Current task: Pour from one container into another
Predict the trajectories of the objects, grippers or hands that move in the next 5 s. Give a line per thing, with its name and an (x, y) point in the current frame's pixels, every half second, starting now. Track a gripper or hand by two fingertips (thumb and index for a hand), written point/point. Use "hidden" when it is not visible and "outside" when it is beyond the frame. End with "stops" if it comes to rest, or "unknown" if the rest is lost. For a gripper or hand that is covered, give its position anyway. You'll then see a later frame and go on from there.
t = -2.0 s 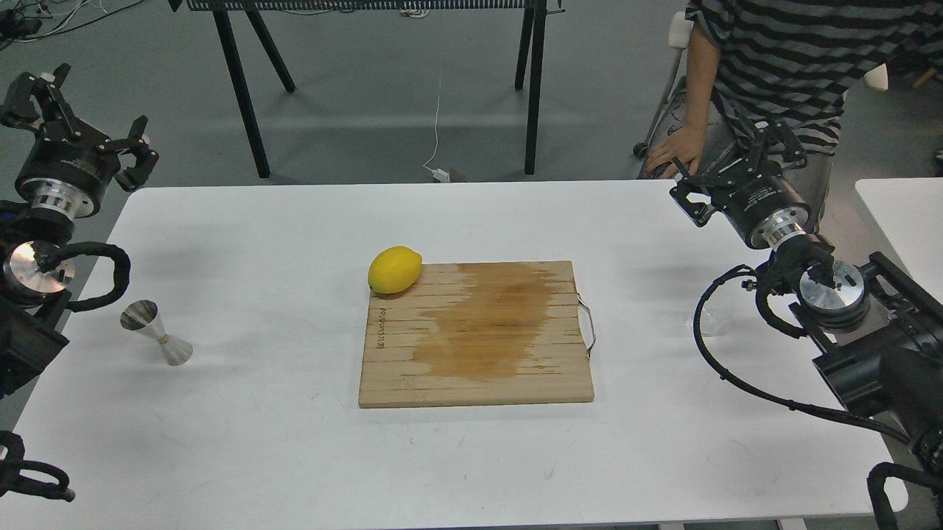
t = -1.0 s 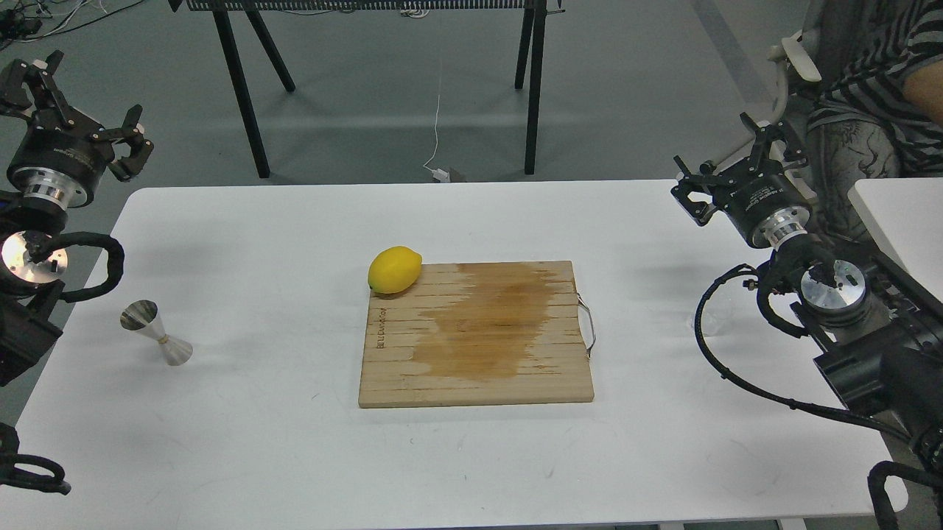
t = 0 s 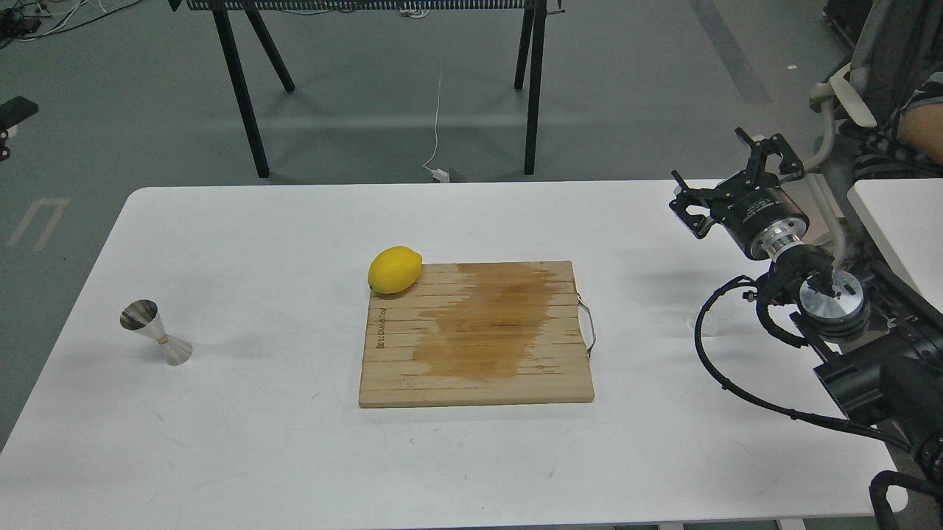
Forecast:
steel jigger: (156, 333) (156, 333) (156, 333) (156, 333) (156, 333) (156, 333) (154, 333) (146, 312) (156, 251) (181, 186) (361, 201)
robot's left gripper: outside/(23, 114) (55, 263)/outside (121, 334)/(62, 330) (156, 369)/(100, 359) (191, 353)/(137, 346) (192, 342)/(139, 338) (175, 337)/(148, 335) (157, 334)/(157, 334) (163, 297)/(163, 297) (198, 191)/(198, 191) (375, 207)/(375, 206)
robot's right gripper: (738, 134)/(679, 172) (739, 135)/(681, 173) (743, 130)/(683, 168) (736, 133)/(677, 170) (737, 133)/(678, 171) (738, 134)/(679, 171) (741, 134)/(683, 172) (741, 137)/(682, 174) (743, 132)/(684, 169) (752, 128)/(692, 166) (773, 139)/(713, 174)

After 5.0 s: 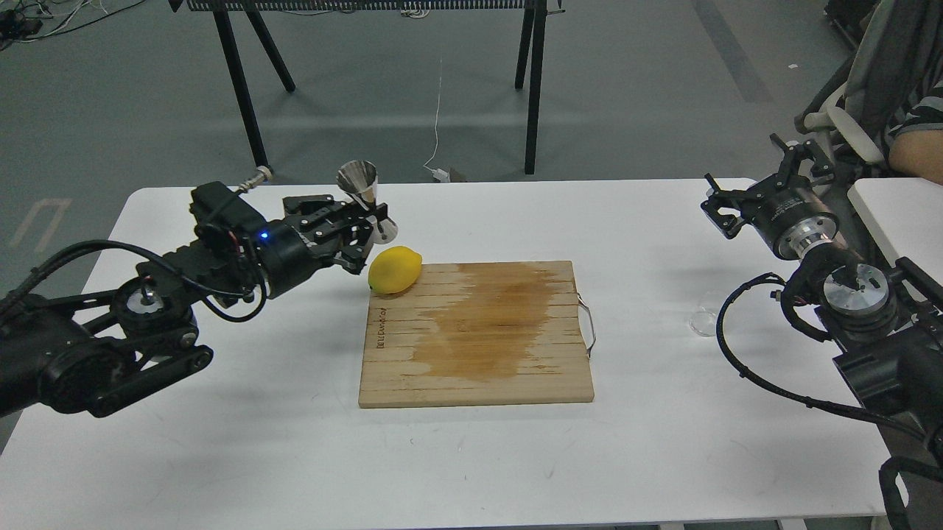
steel jigger: (367, 202) (480, 259) (527, 289) (518, 292) (509, 296) (505, 301) stops
robot's left gripper: (381, 209)/(381, 209) (487, 271)/(487, 271) (539, 303)/(539, 302) (523, 299)/(522, 298) (514, 307)/(511, 303) (524, 333)/(491, 291) (541, 339)/(506, 293) (500, 321)/(464, 278) (463, 316)/(427, 273) (354, 194)/(302, 179) (215, 67)/(200, 114)

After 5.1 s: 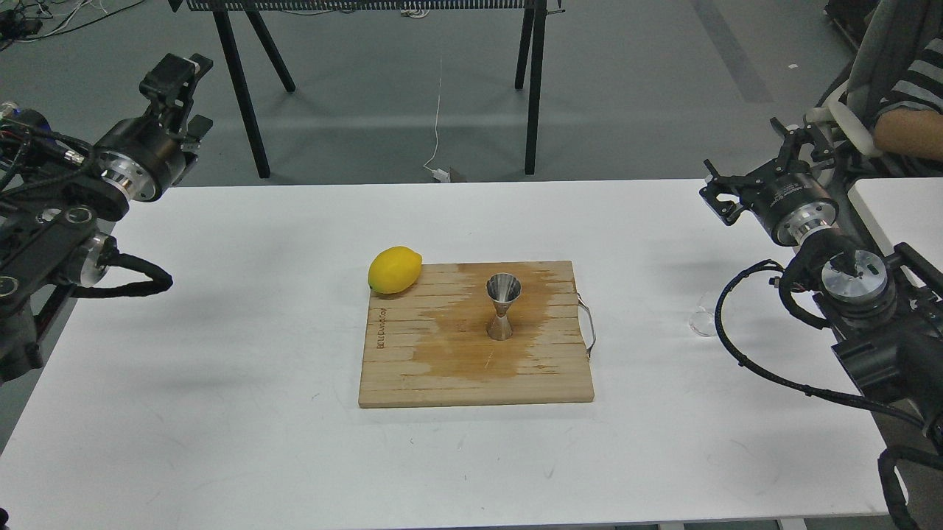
small clear glass cup: (710, 315) (710, 315) (710, 315) (710, 315) (710, 315) (710, 315) (710, 315) (710, 315) (708, 315) (697, 310) (684, 292)
human hand: outside outside outside outside (927, 107)/(929, 127) (848, 202)/(840, 213) (894, 183)/(886, 192) outside outside outside outside
robot's left gripper: (207, 63)/(204, 116) (159, 70)/(205, 130) (130, 40)/(190, 99) (115, 35)/(176, 95) (105, 33)/(168, 93) (90, 27)/(155, 89) (82, 25)/(148, 86) (68, 20)/(136, 82) (52, 15)/(122, 79) (47, 15)/(118, 79) (43, 13)/(114, 77)
robot's right gripper: (774, 123)/(713, 160) (779, 118)/(720, 161) (841, 148)/(781, 202) (862, 245)/(790, 279) (878, 273)/(799, 289) (810, 322)/(742, 325) (763, 314)/(701, 321) (748, 313)/(688, 319) (735, 309)/(683, 317) (709, 304)/(682, 310) (691, 282)/(682, 284)

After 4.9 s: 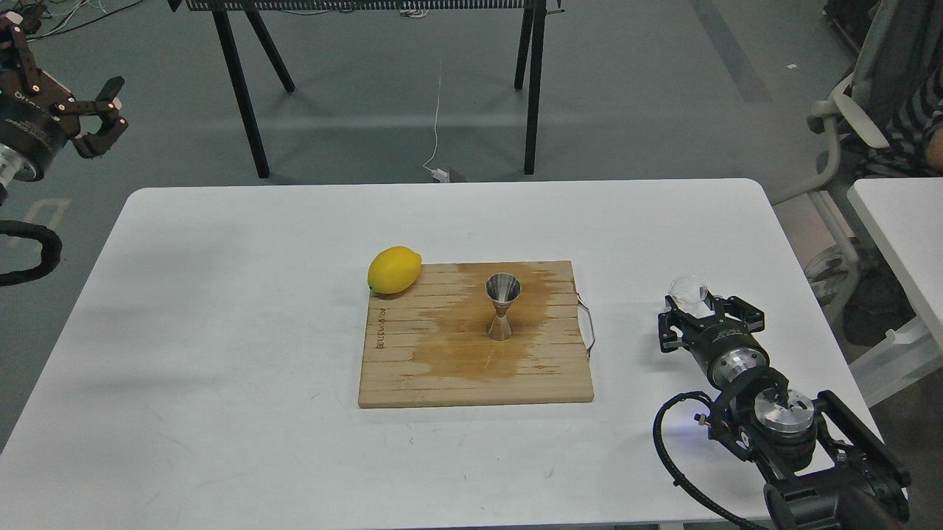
small clear glass cup: (690, 300) (655, 249) (596, 224) (557, 227) (529, 229) (522, 229) (526, 235) (525, 242) (523, 246) stops
robot's left gripper: (43, 13)/(114, 77) (43, 14)/(114, 78) (39, 12)/(110, 77) (35, 11)/(107, 76) (30, 10)/(103, 75) (29, 10)/(102, 75) (26, 9)/(99, 74) (24, 8)/(98, 73) (19, 6)/(93, 72) (13, 4)/(88, 70) (12, 3)/(87, 69)
robot's right gripper: (691, 292)/(683, 293) (663, 235)/(654, 239) (591, 209)/(583, 214) (554, 214)/(547, 222) (527, 218)/(522, 227) (516, 221)/(511, 230) (527, 222)/(523, 231) (534, 232)/(531, 241) (521, 234)/(519, 244) (525, 234)/(524, 244) (515, 237)/(515, 246)

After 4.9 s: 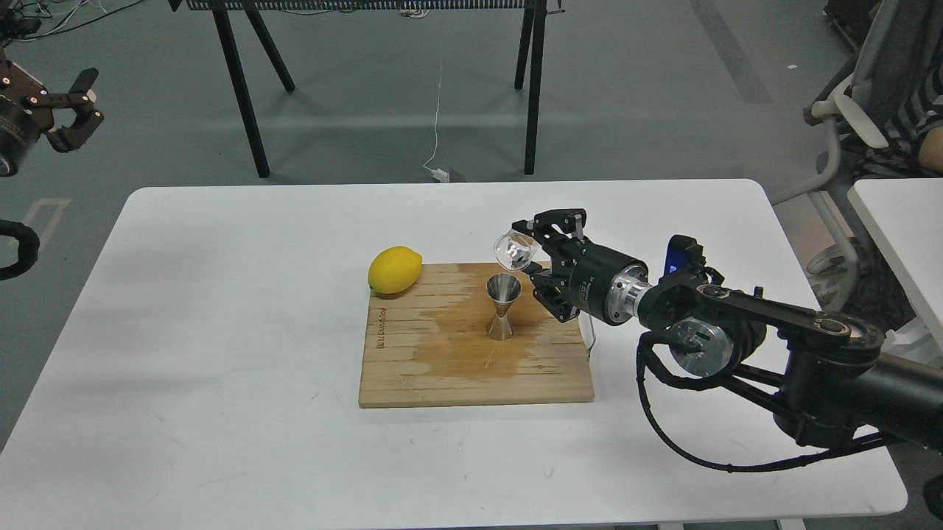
small clear glass cup: (517, 249) (515, 252) (515, 254) (516, 254) (513, 254) (508, 252) (505, 248) (507, 247) (499, 247) (498, 246) (549, 203)
robot's left gripper: (12, 3)/(88, 69) (6, 1)/(83, 67) outside/(78, 66) outside/(72, 65) outside/(67, 55) outside/(63, 54) outside/(63, 54) outside/(63, 54) outside/(59, 53) stops
robot's right gripper: (517, 235)/(517, 245) (513, 241)/(514, 250) (511, 238)/(513, 247) (516, 244)/(518, 252) (511, 245)/(514, 252) (504, 241)/(507, 248) (502, 239)/(505, 246) (506, 238)/(510, 244) (495, 240)/(500, 245) (494, 238)/(498, 244) (541, 193)/(542, 201)

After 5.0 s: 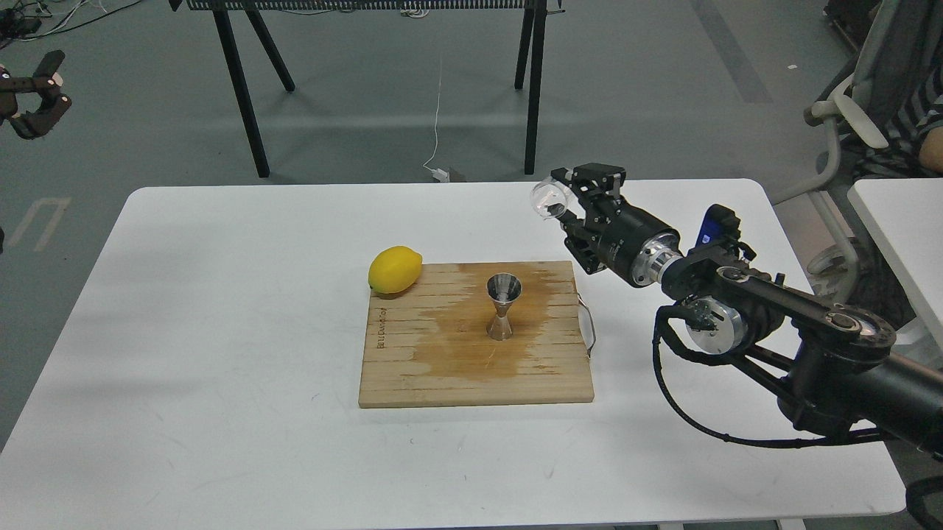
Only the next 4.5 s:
small clear glass cup: (554, 199) (736, 199) (747, 263) (733, 278) (723, 283) (722, 294) (718, 302) stops
robot's left gripper: outside/(54, 52) outside/(49, 50) outside/(47, 48) outside/(54, 46) outside/(54, 41) outside/(54, 41) outside/(54, 41) outside/(56, 41) outside/(76, 55) (79, 87)/(140, 140)
robot's right gripper: (552, 185)/(552, 194) (737, 186)/(727, 191) (764, 262)/(753, 263) (736, 273)/(726, 273) (738, 280)/(712, 279) (740, 293)/(702, 292) (751, 299)/(695, 297) (746, 266)/(686, 268) (805, 117)/(730, 156) (795, 100)/(737, 152)

